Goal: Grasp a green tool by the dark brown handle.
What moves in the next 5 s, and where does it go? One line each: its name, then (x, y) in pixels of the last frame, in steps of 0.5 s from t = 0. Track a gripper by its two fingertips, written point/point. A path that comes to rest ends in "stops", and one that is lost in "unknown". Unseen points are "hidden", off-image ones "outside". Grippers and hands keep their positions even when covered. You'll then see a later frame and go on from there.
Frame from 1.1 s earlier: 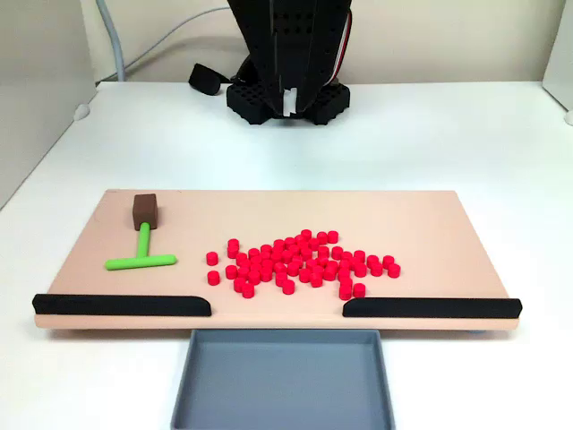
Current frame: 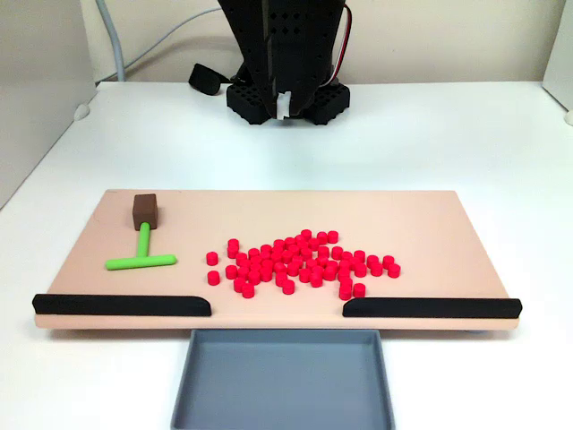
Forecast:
gripper: (282, 113)/(282, 113) (278, 113)/(278, 113) (226, 121)/(226, 121) (171, 151)/(171, 151) (128, 169)/(128, 169) (124, 182)/(130, 181) (123, 198)/(176, 193) (118, 215)/(169, 210) (120, 217)/(158, 213) (125, 218)/(151, 215) (127, 218)/(146, 216)

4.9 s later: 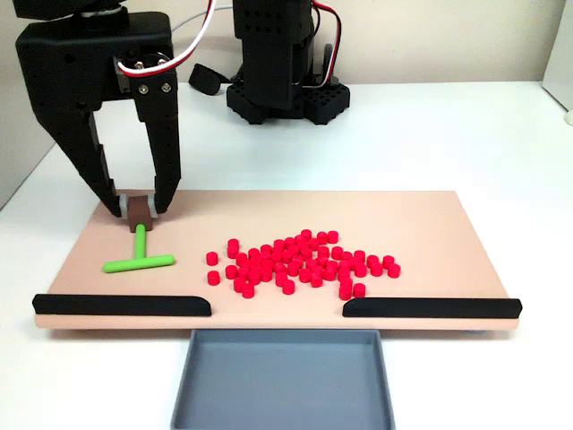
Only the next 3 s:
green tool with brown handle: (140, 236) (184, 197) (228, 158) (267, 136) (292, 140) stops
gripper: (127, 218)/(148, 216) (138, 210)/(153, 209) (197, 134)/(212, 135) (279, 118)/(295, 118) (282, 120)/(297, 120) (278, 120)/(294, 120) (278, 116)/(293, 117)

